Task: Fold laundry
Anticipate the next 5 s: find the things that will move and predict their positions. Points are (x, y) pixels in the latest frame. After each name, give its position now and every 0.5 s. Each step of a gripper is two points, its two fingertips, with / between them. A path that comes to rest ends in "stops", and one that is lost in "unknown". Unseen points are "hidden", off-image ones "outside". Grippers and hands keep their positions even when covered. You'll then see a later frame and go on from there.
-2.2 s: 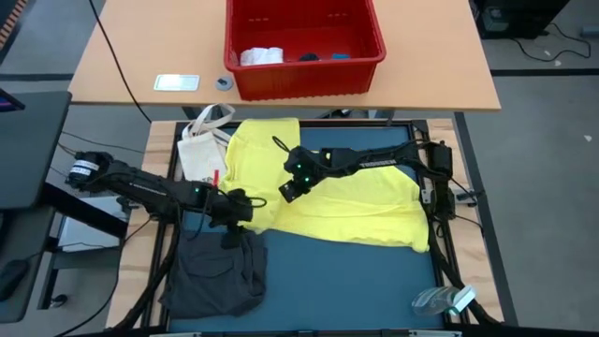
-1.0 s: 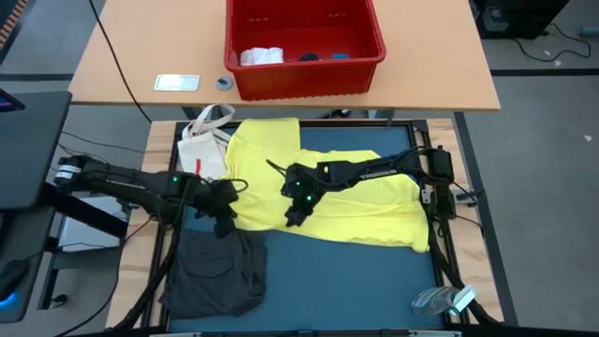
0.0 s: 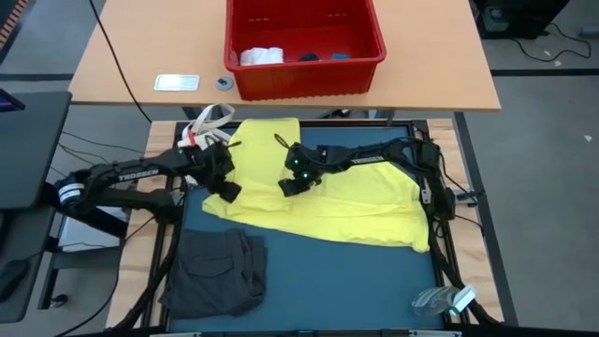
robot's left gripper: (231, 195)/(236, 198) (223, 201)/(230, 206) (224, 207)/(232, 212) (234, 212)/(235, 213) (231, 216)/(231, 216) (220, 216)/(220, 216) (219, 211)/(225, 216) (228, 196)/(235, 202) (237, 200)/(241, 204) (240, 201)/(240, 201) (240, 189)/(240, 189)
robot's right gripper: (284, 198)/(288, 197) (289, 212)/(295, 206) (286, 214)/(291, 209) (287, 216)/(292, 210) (287, 217)/(287, 216) (289, 227)/(290, 226) (289, 226)/(295, 221) (282, 207)/(288, 202) (280, 208)/(285, 203) (282, 209)/(283, 208) (285, 197)/(285, 197)

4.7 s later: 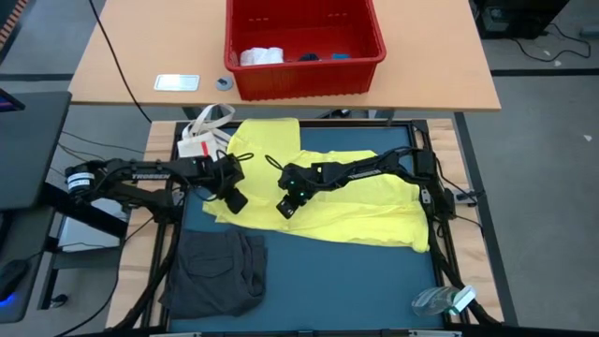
yellow shirt: (316, 192) (316, 192) (316, 192) (316, 192) (312, 198) (307, 204) (307, 204) (307, 204) (307, 204) (308, 204) (308, 193)
robot's left gripper: (241, 200)/(241, 200) (237, 183)/(237, 183) (236, 174)/(241, 179) (230, 212)/(235, 217) (230, 229)/(234, 232) (249, 179)/(254, 182) (242, 123)/(250, 125) (235, 130)/(244, 134) (251, 137)/(251, 137) (251, 138)/(251, 138) (250, 110)/(250, 110)
robot's right gripper: (282, 209)/(282, 208) (286, 193)/(286, 193) (300, 197)/(305, 193) (344, 230)/(349, 226) (337, 250)/(341, 245) (355, 201)/(360, 196) (351, 179)/(356, 177) (352, 174)/(358, 173) (377, 184)/(383, 181) (377, 182)/(385, 179) (378, 153)/(379, 153)

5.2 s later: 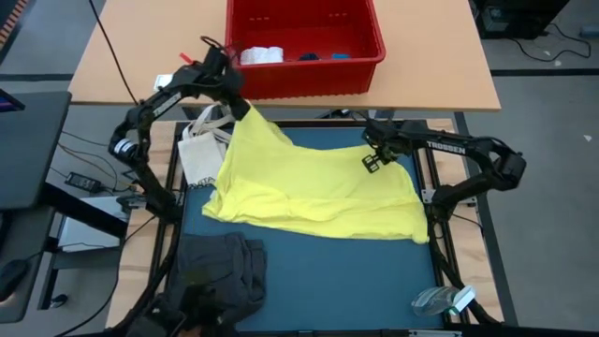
yellow shirt: (309, 186) (311, 196) (313, 205) (312, 208) (312, 208) (313, 208) (314, 209) (320, 209) (320, 194) (316, 198) (312, 205)
robot's left gripper: (247, 105)/(247, 105) (239, 142)/(239, 142) (225, 185)/(225, 185) (224, 164)/(224, 164) (220, 195)/(220, 195) (234, 171)/(238, 176) (256, 187)/(260, 190) (268, 192)/(271, 194) (256, 136)/(259, 138) (261, 141)/(262, 142) (263, 178)/(263, 178)
robot's right gripper: (384, 157)/(384, 157) (381, 186)/(381, 186) (381, 211)/(381, 211) (393, 212)/(393, 212) (384, 226)/(385, 225) (389, 225)/(397, 221) (387, 208)/(396, 205) (393, 212)/(401, 208) (381, 226)/(387, 223) (347, 242)/(352, 238) (371, 232)/(376, 226)

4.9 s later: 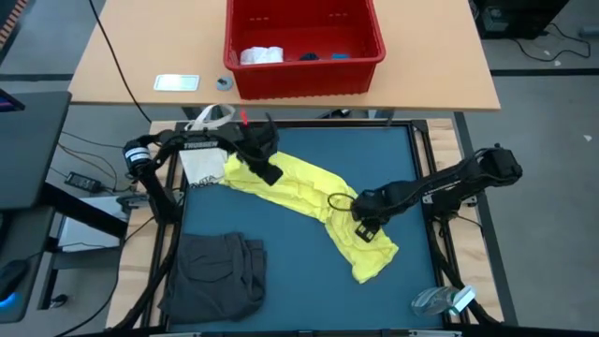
yellow shirt: (313, 201) (312, 222) (305, 228) stops
robot's left gripper: (268, 176)/(268, 176) (269, 159)/(269, 159) (280, 151)/(280, 151) (285, 217)/(285, 218) (282, 281)/(282, 281) (283, 304)/(283, 304) (281, 302)/(282, 305) (277, 300)/(279, 305) (273, 305)/(275, 311) stops
robot's right gripper: (369, 227)/(373, 221) (361, 270)/(366, 265) (353, 280)/(357, 274) (342, 275)/(343, 266) (328, 275)/(328, 265) (324, 279)/(324, 273) (322, 291)/(321, 285) (319, 274)/(319, 272) (323, 292)/(322, 282) (320, 305)/(320, 304) outside

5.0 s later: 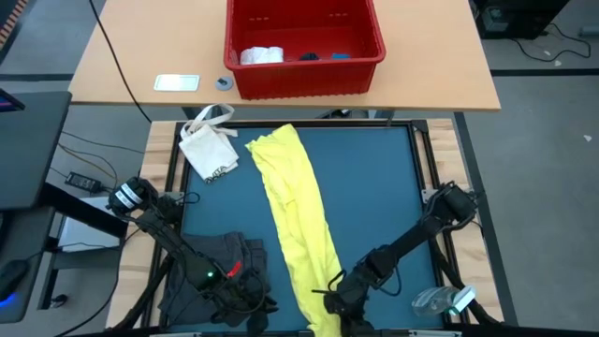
yellow shirt: (302, 228) (303, 229) (308, 234) (324, 247) (327, 245) (330, 242) stops
robot's left gripper: (277, 305)/(278, 310) (281, 298)/(283, 303) (290, 282)/(292, 286) (303, 240)/(306, 243) (285, 197)/(289, 199) (283, 155)/(286, 156) (294, 152)/(298, 154) (292, 149)/(297, 154) (293, 153)/(299, 157) (299, 152)/(303, 156) (296, 149)/(300, 152)
robot's right gripper: outside (331, 308)/(330, 299) (349, 297)/(350, 291) (348, 257)/(349, 249) (328, 200)/(331, 196) (342, 195)/(345, 193) (334, 183)/(341, 181) (328, 190)/(335, 189) stops

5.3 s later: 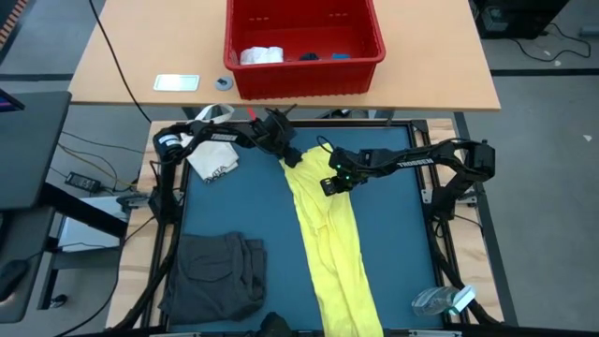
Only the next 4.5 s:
yellow shirt: (331, 242) (331, 242) (331, 242) (331, 242) (331, 242) (331, 242) (330, 238) (326, 231) (323, 225) (323, 225)
robot's left gripper: (297, 156)/(302, 159) (310, 148)/(310, 148) (322, 156)/(322, 156) (317, 144)/(321, 149) (299, 166)/(305, 172) (313, 171)/(317, 176) (310, 225)/(316, 231) (304, 188)/(311, 191) (308, 198)/(311, 207) (308, 288)/(305, 303)
robot's right gripper: (331, 191)/(331, 191) (332, 193)/(332, 193) (343, 201)/(344, 200) (338, 196)/(345, 194) (331, 195)/(337, 192) (337, 206)/(342, 201) (345, 238)/(348, 234) (336, 200)/(340, 197) (344, 227)/(346, 222) (366, 295)/(359, 283)

